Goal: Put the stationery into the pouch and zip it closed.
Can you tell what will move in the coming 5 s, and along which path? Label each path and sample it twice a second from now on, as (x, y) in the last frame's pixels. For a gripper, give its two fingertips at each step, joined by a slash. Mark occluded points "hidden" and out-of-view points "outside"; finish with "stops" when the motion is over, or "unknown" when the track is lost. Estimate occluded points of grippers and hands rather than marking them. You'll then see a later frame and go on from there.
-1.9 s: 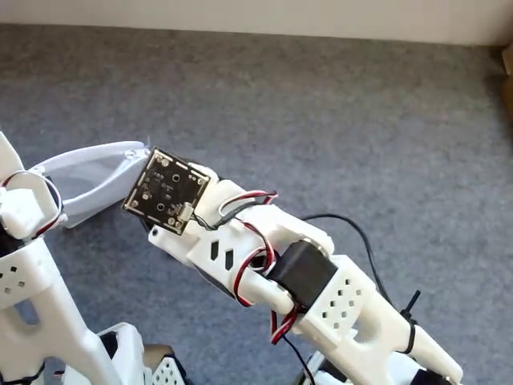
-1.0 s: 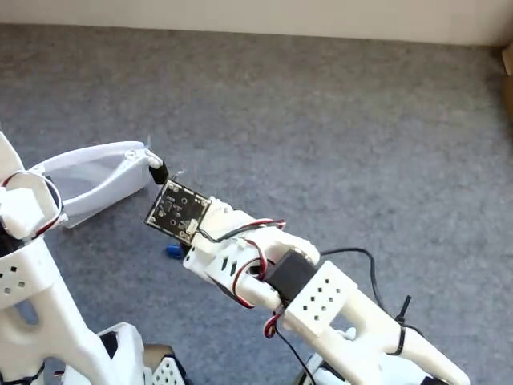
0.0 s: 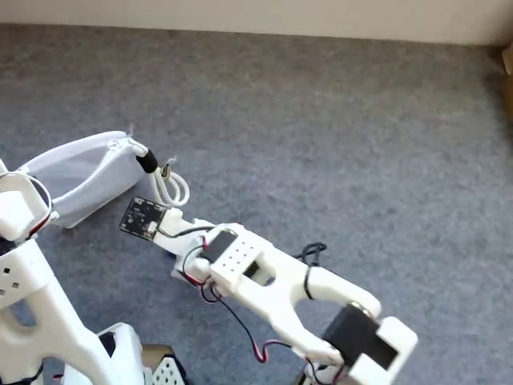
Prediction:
blue marker: (214, 260) (214, 260) hidden hidden hidden hidden (224, 206) (221, 184) (218, 165) (203, 156) (167, 147)
left gripper: (22, 177)/(27, 183) (22, 177)/(27, 183) (25, 177)/(29, 182) (27, 176)/(32, 182) (30, 176)/(35, 181) (31, 176)/(36, 181) stops
right gripper: (191, 268)/(202, 243) (191, 265)/(197, 248) (192, 258)/(197, 243) (193, 249)/(200, 236) (195, 241)/(202, 228) (193, 208)/(204, 198) (197, 176)/(211, 169) (196, 156)/(211, 150) (198, 145)/(216, 139) (185, 138)/(207, 131) (144, 127)/(169, 117)

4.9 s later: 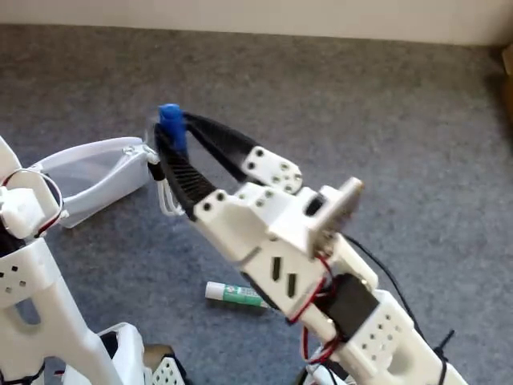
blue marker: (177, 144) (125, 158) (119, 138) (120, 131) (110, 146) (101, 162) (102, 169) hidden hidden hidden hidden
right gripper: (156, 124)/(183, 114) (95, 140)/(115, 128) (93, 117)/(122, 103) (98, 111)/(131, 97) (88, 129)/(115, 116) (79, 146)/(99, 136) (74, 157)/(89, 142) (72, 162)/(91, 131) (76, 168)/(94, 138) (93, 183)/(110, 152) (119, 204)/(136, 172)

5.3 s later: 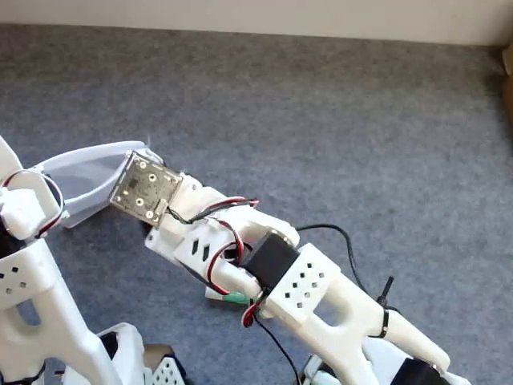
green and white glue stick: (239, 294) (239, 294) hidden hidden hidden hidden hidden hidden hidden (207, 205) (203, 183)
right gripper: (143, 222)/(159, 190) (193, 260)/(208, 230) (216, 291)/(230, 262) (216, 304)/(227, 275) (219, 304)/(227, 280) (219, 295)/(226, 277) (219, 285)/(227, 268) (210, 263)/(224, 250) (197, 232)/(215, 222) (190, 194)/(211, 188) (186, 172)/(211, 167)

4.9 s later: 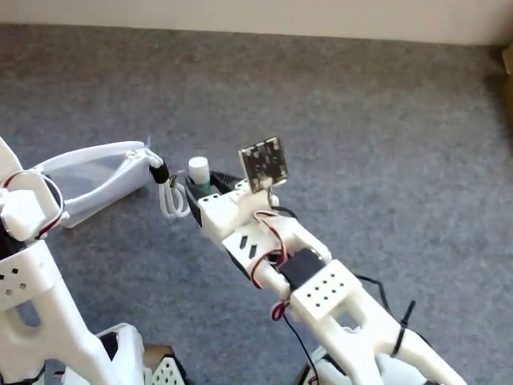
green and white glue stick: (203, 187) (202, 168) (180, 151) (149, 135) (111, 122) (93, 129) (90, 151) (96, 164) (102, 177) (110, 182) (110, 181)
right gripper: (187, 176)/(210, 171) (185, 155)/(213, 150) (167, 133)/(209, 127) (136, 114)/(186, 106) (95, 104)/(137, 93) (72, 114)/(106, 100) (62, 138)/(89, 120) (68, 154)/(92, 136) (75, 171)/(95, 152) (76, 169)/(97, 143) (75, 164)/(98, 136)

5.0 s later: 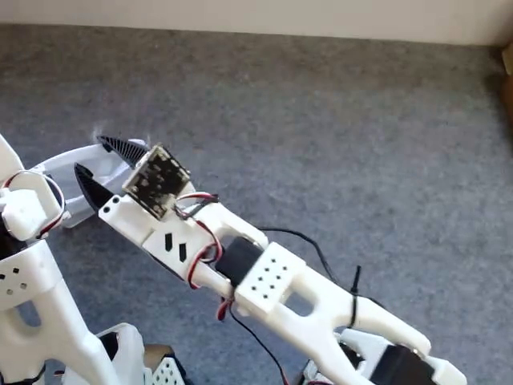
right gripper: (75, 164)/(98, 136) (99, 178)/(121, 149) (123, 192)/(144, 162) (150, 204)/(170, 180) (160, 200)/(179, 180) (158, 186)/(177, 169) (156, 174)/(175, 158) (149, 168)/(168, 151) (147, 174)/(166, 155) (142, 167)/(161, 148) (142, 164)/(155, 153)

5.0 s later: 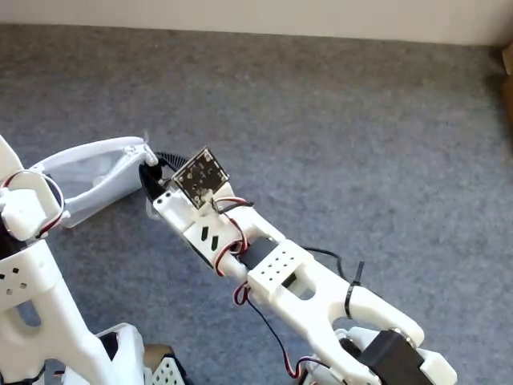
white mesh zipper pouch: (91, 179) (95, 184) (111, 187) (138, 188) (193, 197) (251, 176) (251, 170) (252, 164) (252, 164) (253, 158) (254, 150)
blue marker: hidden hidden (116, 189) (131, 182) (184, 200) hidden hidden (216, 166) (217, 166) (218, 164) (220, 160)
green and white glue stick: (111, 179) (112, 180) (122, 186) (141, 185) (188, 186) hidden hidden (204, 170) (204, 170) (205, 168) (207, 165)
left gripper: (37, 176)/(42, 181) (38, 176)/(42, 181) (55, 176)/(61, 180) (90, 174)/(97, 176) (163, 172)/(169, 177) (210, 183)/(228, 204) (209, 188)/(230, 224) (210, 190)/(233, 236) (217, 181)/(241, 214) (230, 178)/(246, 197) (242, 179)/(249, 187)
right gripper: (142, 164)/(155, 153) (158, 172)/(170, 162) (177, 214)/(189, 204) (199, 242)/(210, 230) (208, 244)/(220, 233) (213, 236)/(230, 225) (227, 230)/(244, 217) (238, 224)/(256, 211) (237, 219)/(256, 208) (243, 214)/(261, 203) (251, 213)/(269, 201)

